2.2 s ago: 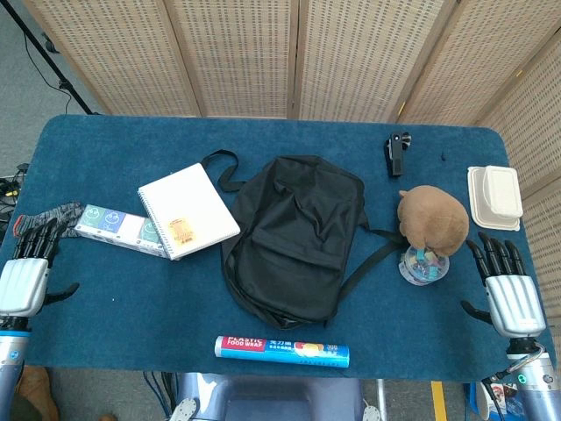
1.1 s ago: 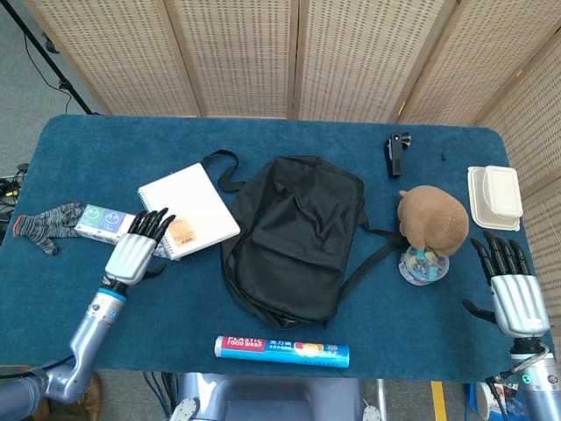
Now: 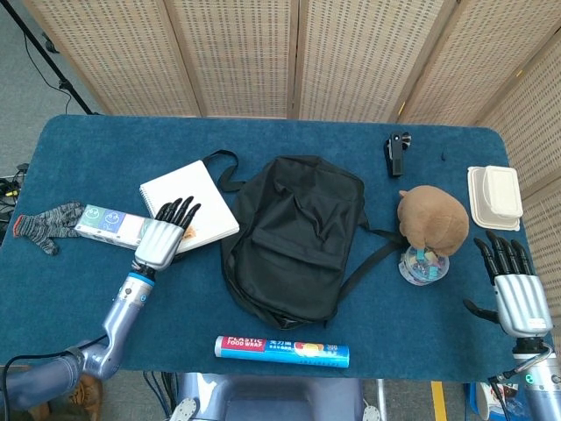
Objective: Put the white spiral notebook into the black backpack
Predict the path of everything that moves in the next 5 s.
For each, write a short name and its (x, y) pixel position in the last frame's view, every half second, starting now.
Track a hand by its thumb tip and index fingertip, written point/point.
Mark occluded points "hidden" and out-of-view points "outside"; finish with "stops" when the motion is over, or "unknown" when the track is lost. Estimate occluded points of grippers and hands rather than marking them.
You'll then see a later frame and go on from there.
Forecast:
white spiral notebook: (188, 209) (187, 203) (181, 198) (178, 192) (177, 184) (177, 185) (178, 188) (178, 188) (175, 188) (169, 189) (167, 199)
left robot hand: (186, 252)/(200, 204) (181, 240)/(194, 202) (174, 228)/(179, 208) (166, 212)/(168, 201) (160, 194)/(162, 182) (159, 192)/(161, 182) (161, 196)/(163, 186) (161, 196)/(163, 186) (157, 196)/(160, 187) (151, 197)/(154, 187) (148, 203)/(151, 193)
right robot hand: (464, 301)/(475, 239) (463, 301)/(475, 239) (455, 306)/(462, 244) (415, 317)/(408, 257) (357, 330)/(333, 274) (316, 331)/(288, 279) (309, 325)/(279, 276) (308, 320)/(280, 277) (306, 310)/(287, 280) (306, 295)/(295, 276) (315, 274)/(305, 256)

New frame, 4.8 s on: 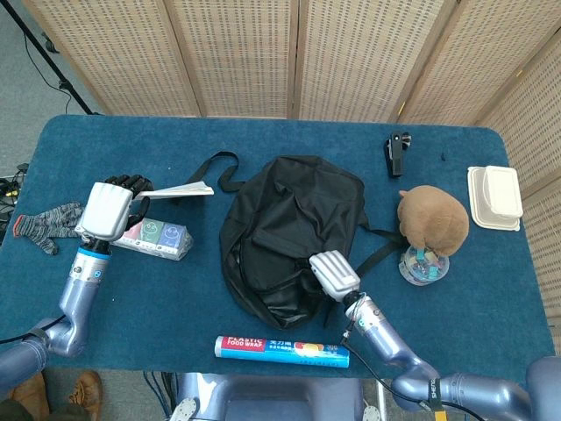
white spiral notebook: (166, 192) (170, 208) (184, 224) (213, 238) (238, 249) (246, 254) (251, 255) (265, 264) (274, 275) (281, 291) (286, 284)
left robot hand: (147, 198)/(151, 188) (149, 209)/(152, 201) (148, 223)/(152, 214) (172, 236)/(177, 227) (203, 251)/(208, 242) (211, 258)/(217, 250) (220, 262)/(225, 253) (235, 274)/(242, 261) (247, 282)/(259, 270) (263, 299)/(275, 288) (270, 297)/(282, 290)
right robot hand: (309, 282)/(298, 265) (325, 260)/(316, 243) (338, 248)/(329, 229) (343, 243)/(334, 225) (346, 240)/(337, 222) (346, 239)/(337, 221) (347, 239)/(338, 220) (345, 239)/(336, 220) (344, 239)/(335, 220) (342, 243)/(333, 225) (334, 252)/(324, 232)

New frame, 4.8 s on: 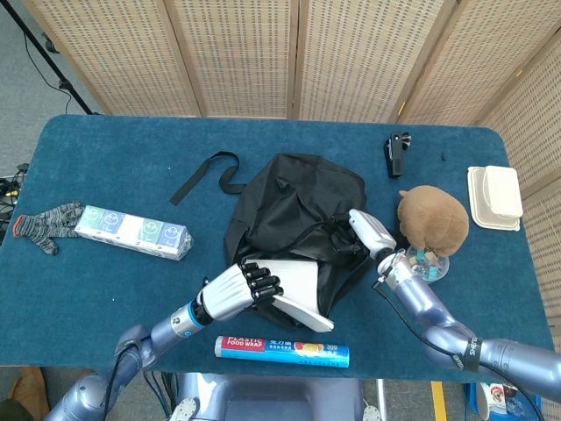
white spiral notebook: (285, 289) (288, 277) (288, 274) (291, 275) (292, 269) (296, 260) (294, 249) (290, 240) (288, 241) stops
left robot hand: (270, 300)/(282, 292) (270, 293)/(281, 287) (273, 291)/(285, 286) (275, 295)/(288, 292) (278, 291)/(292, 289) (283, 284)/(298, 283) (280, 273)/(295, 271) (276, 264)/(290, 260) (274, 266)/(291, 253) (268, 271)/(288, 248) (233, 261)/(253, 229)
right robot hand: (339, 247)/(330, 228) (325, 258)/(315, 238) (317, 261)/(306, 241) (314, 261)/(302, 240) (312, 261)/(299, 240) (309, 263)/(296, 242) (310, 264)/(297, 243) (315, 263)/(302, 242) (322, 258)/(311, 237) (328, 254)/(319, 234) (324, 265)/(314, 244)

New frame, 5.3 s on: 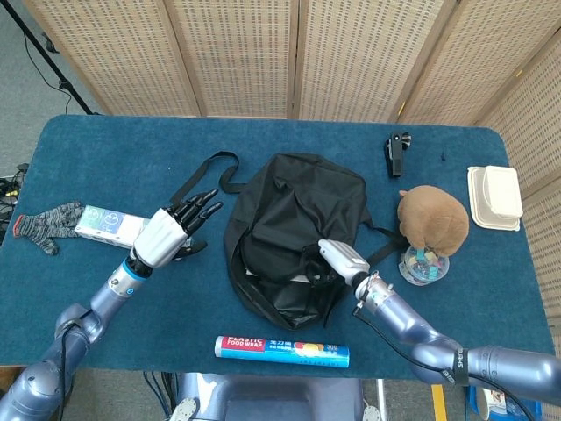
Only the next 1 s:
left robot hand: (206, 244)/(222, 204) (175, 232)/(178, 182) (122, 249)/(106, 190)
right robot hand: (316, 279)/(304, 257) (321, 299)/(290, 243) (406, 285)/(397, 224)

